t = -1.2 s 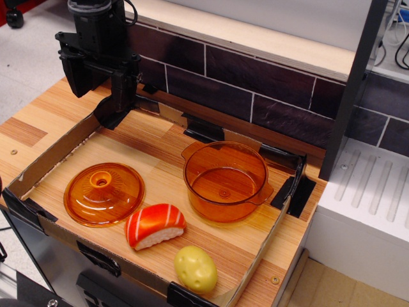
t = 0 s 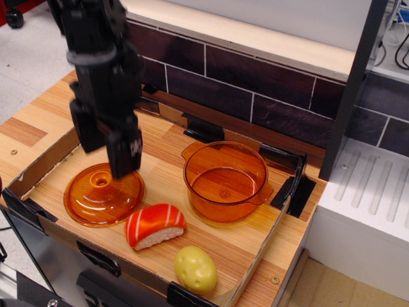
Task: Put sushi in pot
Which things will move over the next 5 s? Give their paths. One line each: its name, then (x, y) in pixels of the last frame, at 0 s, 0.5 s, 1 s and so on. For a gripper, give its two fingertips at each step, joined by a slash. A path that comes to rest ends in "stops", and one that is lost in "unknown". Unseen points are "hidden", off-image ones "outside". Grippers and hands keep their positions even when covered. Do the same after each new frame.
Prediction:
salmon sushi piece: (155, 226) (155, 226) (155, 226) (158, 207) (162, 187) (165, 167) (181, 166) (201, 170) (211, 177) (212, 183) (213, 185)
black robot gripper: (91, 151)/(122, 177) (108, 170)/(137, 202) (126, 189)/(153, 227) (133, 179)/(161, 212) (141, 169)/(169, 198) (149, 158)/(177, 183) (167, 159)/(196, 183) (187, 163)/(216, 186) (197, 169)/(228, 193) (189, 171)/(227, 200) (177, 113)/(220, 139)

